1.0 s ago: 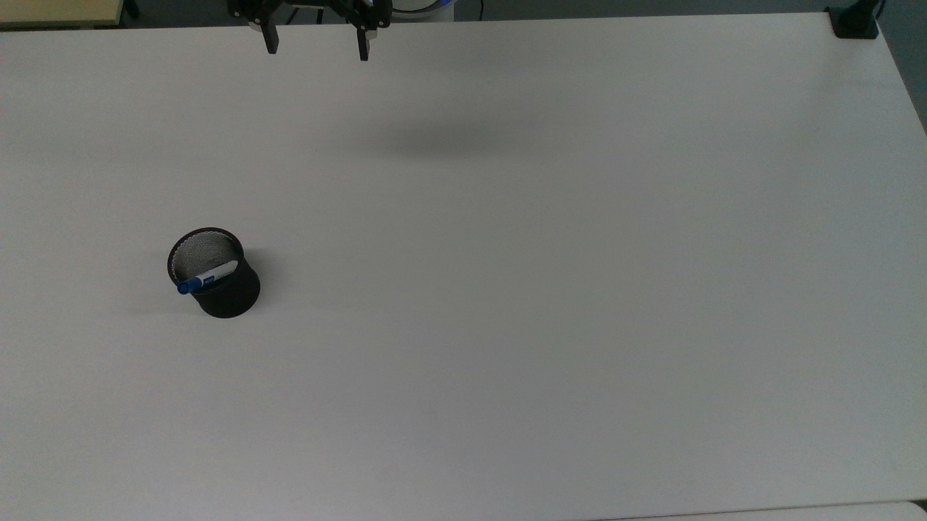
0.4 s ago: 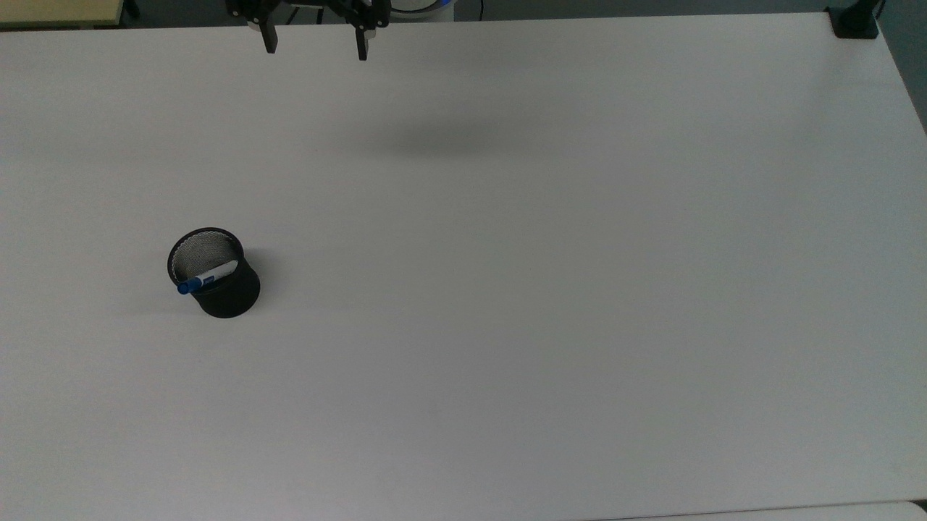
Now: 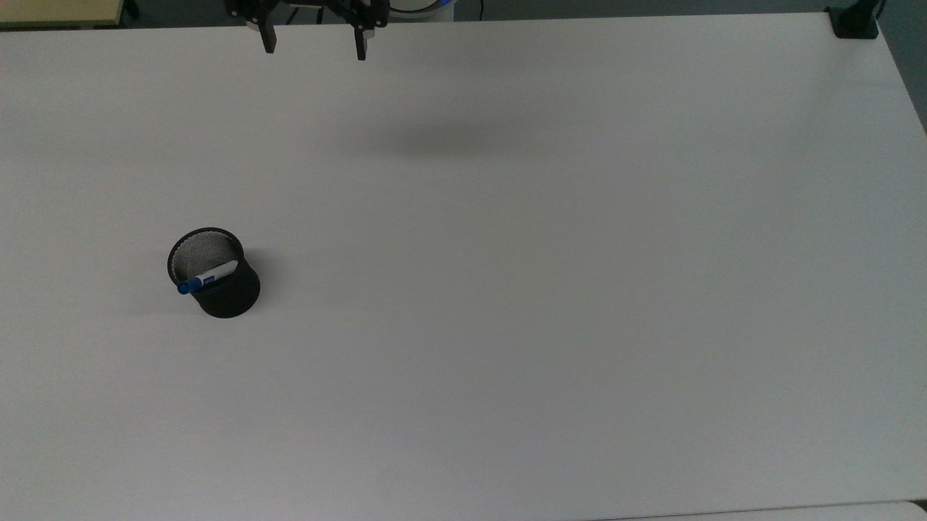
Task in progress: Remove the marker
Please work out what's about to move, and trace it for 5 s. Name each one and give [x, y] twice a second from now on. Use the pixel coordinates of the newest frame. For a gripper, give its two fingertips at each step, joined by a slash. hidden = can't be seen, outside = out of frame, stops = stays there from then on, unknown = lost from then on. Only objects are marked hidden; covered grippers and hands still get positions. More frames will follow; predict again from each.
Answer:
blue and white marker: [210, 275] [210, 275] [210, 275] [210, 275] [210, 275] [213, 278] [170, 207] [246, 102] [298, 151] [324, 178] [319, 178]
gripper: [276, 49]/[358, 55] [216, 54]/[300, 52] [125, 138]/[208, 148] [127, 245]/[198, 265] [160, 284]/[218, 302] [180, 299]/[192, 304] [124, 214]/[137, 220] [241, 137]/[255, 139] [310, 202]/[322, 202] [321, 222]/[332, 222] [288, 204]/[339, 210]

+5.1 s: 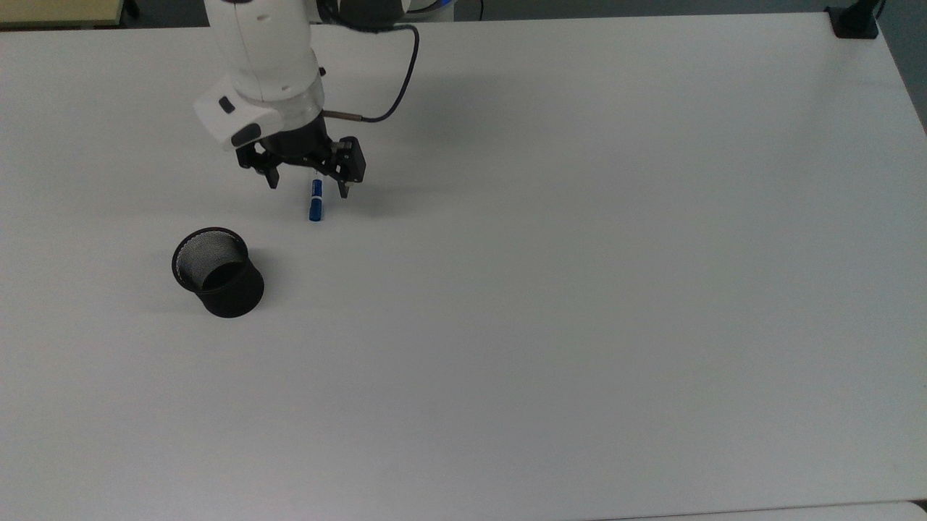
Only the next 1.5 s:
gripper: [280, 189]/[343, 198] [266, 49]/[342, 62] [294, 26]/[373, 37] [279, 41]/[359, 54]

